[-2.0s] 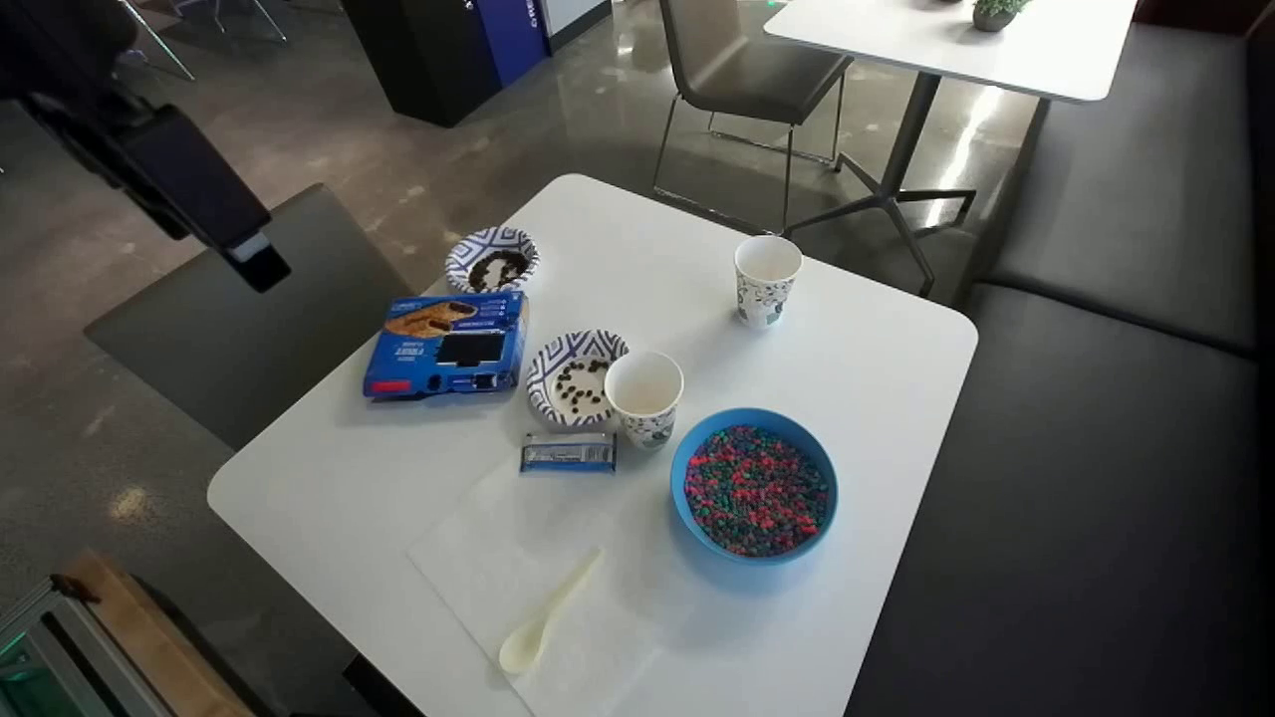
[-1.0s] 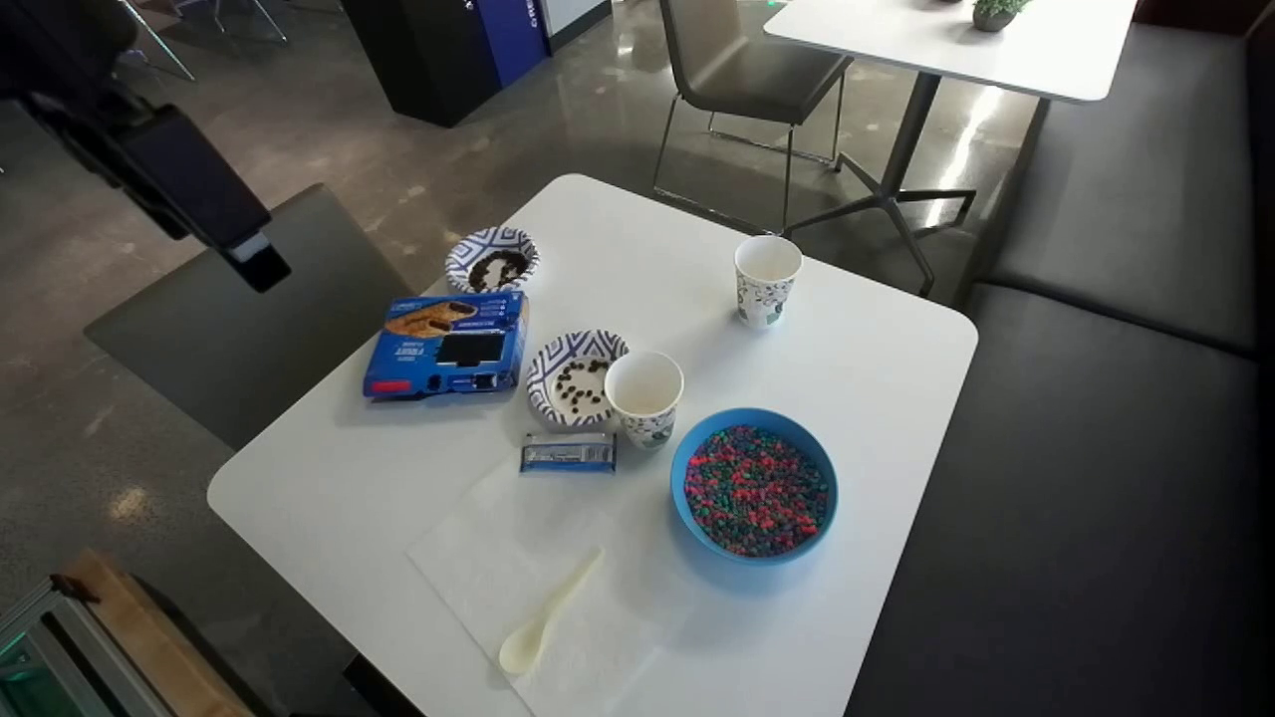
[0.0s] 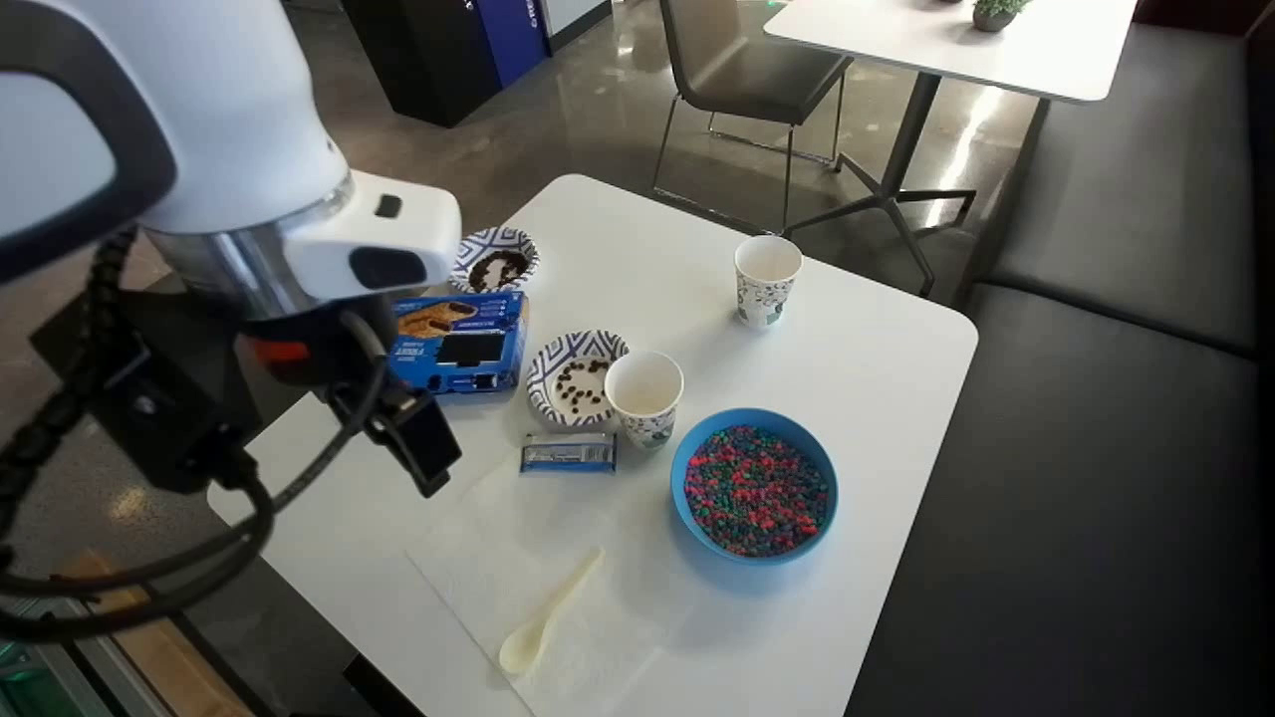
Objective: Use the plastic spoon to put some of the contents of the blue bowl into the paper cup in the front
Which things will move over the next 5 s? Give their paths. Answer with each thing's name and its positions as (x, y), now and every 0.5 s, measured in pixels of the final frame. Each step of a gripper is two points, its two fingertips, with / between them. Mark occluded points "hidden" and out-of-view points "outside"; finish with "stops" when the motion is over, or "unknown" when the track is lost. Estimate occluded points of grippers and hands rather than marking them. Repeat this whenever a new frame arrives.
gripper: (437, 484)/(366, 431) (518, 537)/(447, 487) (526, 542)/(455, 492) (550, 561)/(485, 513) (590, 582)/(532, 534) (592, 601)/(556, 566) (570, 607)/(538, 575) (568, 608)/(542, 582) (564, 605)/(545, 587) (560, 607)/(543, 592) (561, 614)/(543, 598)

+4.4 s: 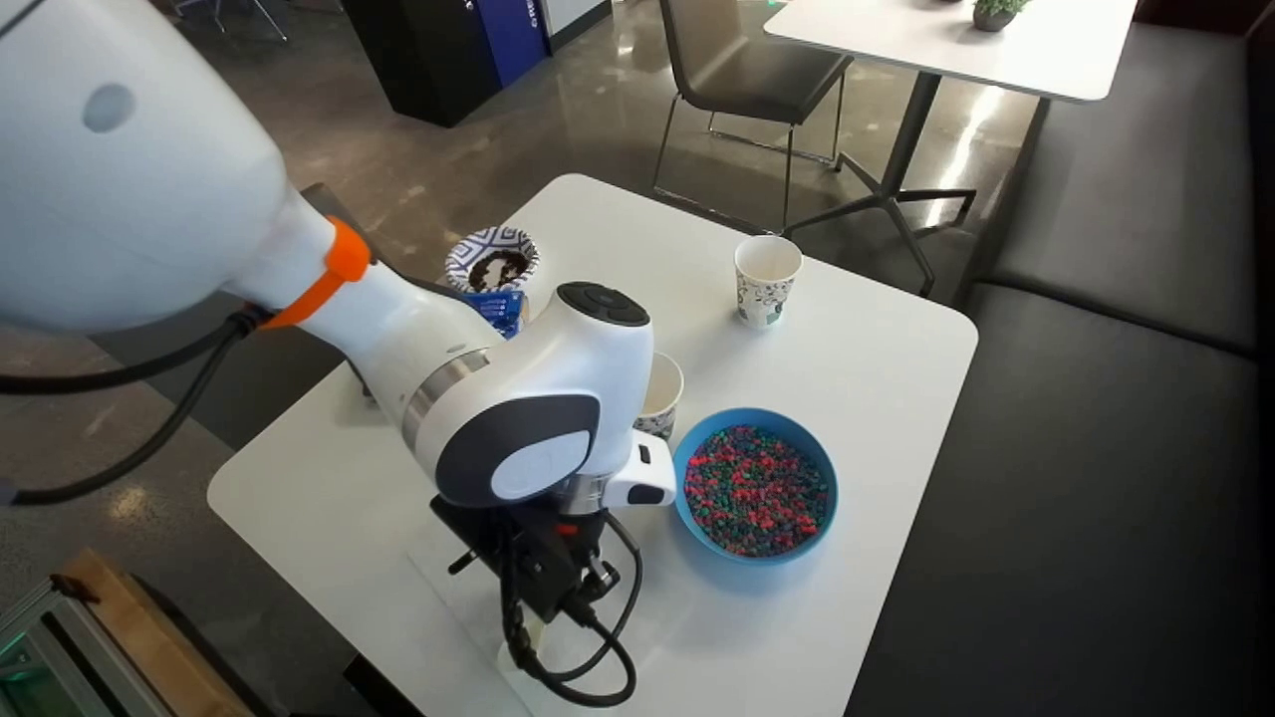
cream plastic spoon: (546, 615) (546, 615) (555, 574) (603, 476) (685, 407) (757, 419) (780, 417) (796, 432) (808, 451) (810, 467) (807, 480)
gripper: (560, 607)/(542, 591) (561, 613)/(543, 597) (556, 598)/(547, 590) (595, 474)/(587, 466) (691, 408)/(683, 400) (763, 422)/(755, 413) (779, 423)/(771, 413) (805, 435)/(798, 424) (819, 449)/(813, 438) (823, 467)/(818, 456) (830, 486)/(825, 474)

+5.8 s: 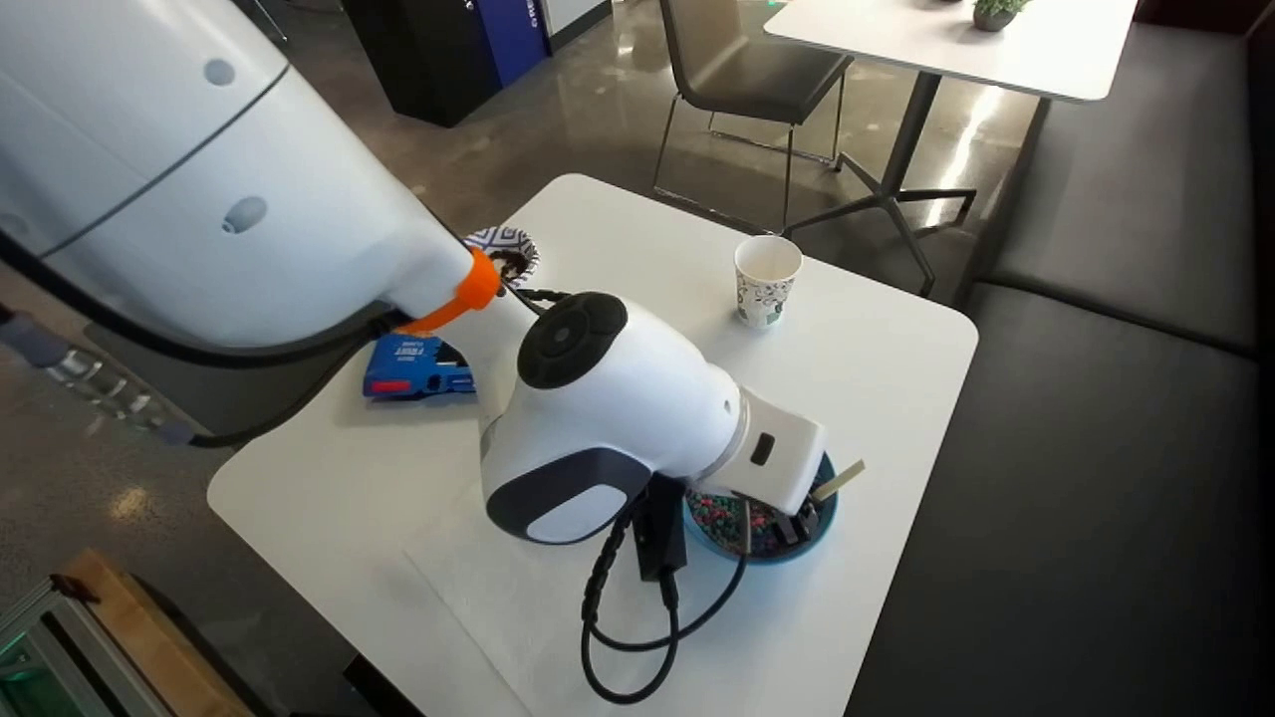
cream plastic spoon: (803, 502) (807, 493) (811, 483) (815, 476) (817, 475) (814, 477) (796, 474) (769, 467) (742, 426) (720, 359) (725, 312)
spoonful of colorful beads: (759, 500) (759, 500) (759, 500) (759, 500) (759, 500) (755, 498) (740, 491) (715, 479) (688, 436) (669, 365) (676, 310)
gripper: (810, 506)/(806, 495) (807, 513)/(803, 501) (811, 500)/(808, 488) (814, 481)/(812, 470) (814, 482)/(812, 472) (813, 486)/(811, 475) (794, 482)/(791, 472) (766, 474)/(764, 464) (745, 442)/(743, 432) (717, 362)/(716, 353) (730, 316)/(731, 308)

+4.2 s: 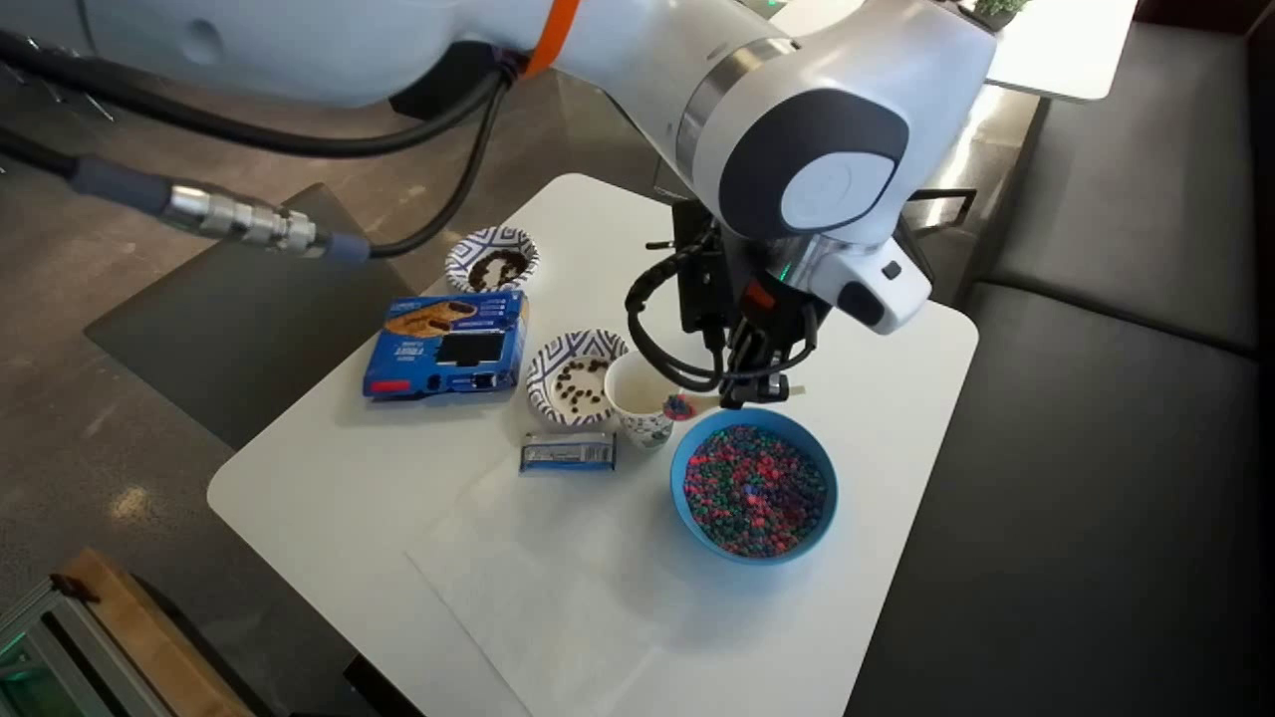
cream plastic spoon: (729, 400) (714, 331) (733, 301) (745, 291) (749, 284) (741, 263) (762, 253) (791, 251) (817, 242) (819, 248) (817, 257)
spoonful of colorful beads: (677, 408) (664, 335) (685, 295) (699, 281) (703, 274) (698, 252) (721, 240) (755, 237) (780, 230) (778, 235) (772, 241)
gripper: (731, 409)/(730, 399) (716, 339)/(715, 330) (735, 309)/(738, 301) (748, 298)/(752, 291) (749, 294)/(753, 287) (738, 272)/(743, 265) (760, 257)/(766, 250) (790, 260)/(796, 253) (818, 247)/(824, 239) (832, 257)/(837, 249) (820, 256)/(824, 247)

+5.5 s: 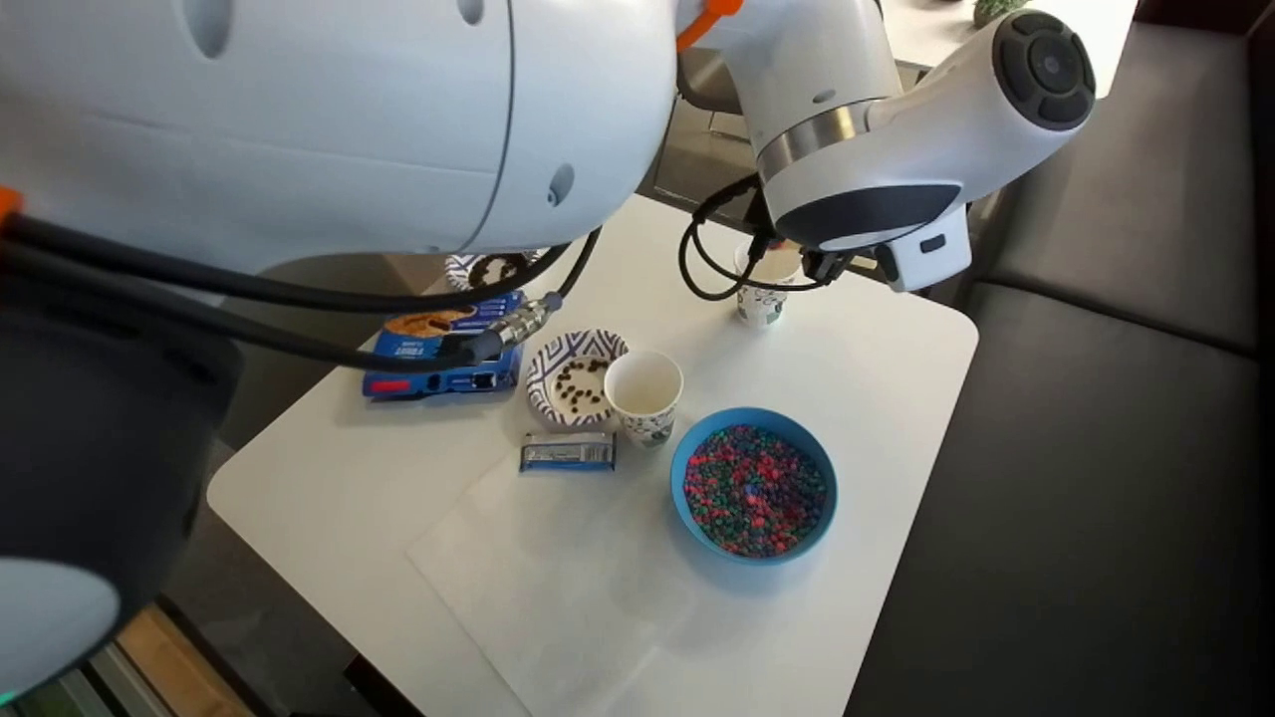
gripper: (809, 259)/(813, 250) (795, 261)/(799, 252) (797, 256)/(800, 246) (796, 256)/(799, 246) (797, 255)/(800, 246) (799, 246)/(802, 235) (808, 241)/(811, 231) (809, 229)/(812, 219) (816, 228)/(819, 217) (798, 225)/(801, 215) (807, 215)/(810, 205)

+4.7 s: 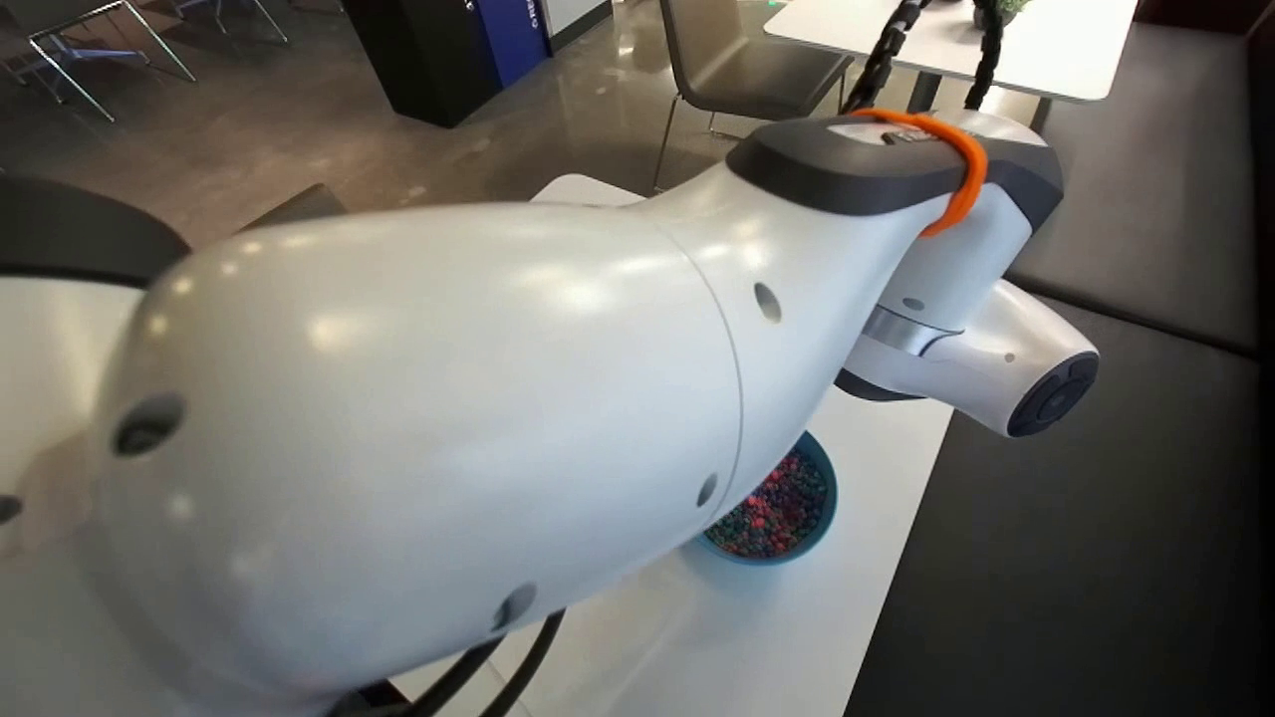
cream plastic spoon: hidden hidden hidden (833, 291) (844, 318) (828, 378) (816, 404) (836, 429) (827, 475) (759, 526) hidden
gripper: (800, 224)/(803, 214) (807, 218)/(809, 208) (819, 213)/(822, 202) (847, 243)/(850, 231) (846, 314)/(849, 303) (827, 397)/(830, 386) (807, 418)/(811, 407) (841, 430)/(844, 419) (828, 476)/(828, 462) (744, 527)/(744, 512) (651, 555)/(651, 540)

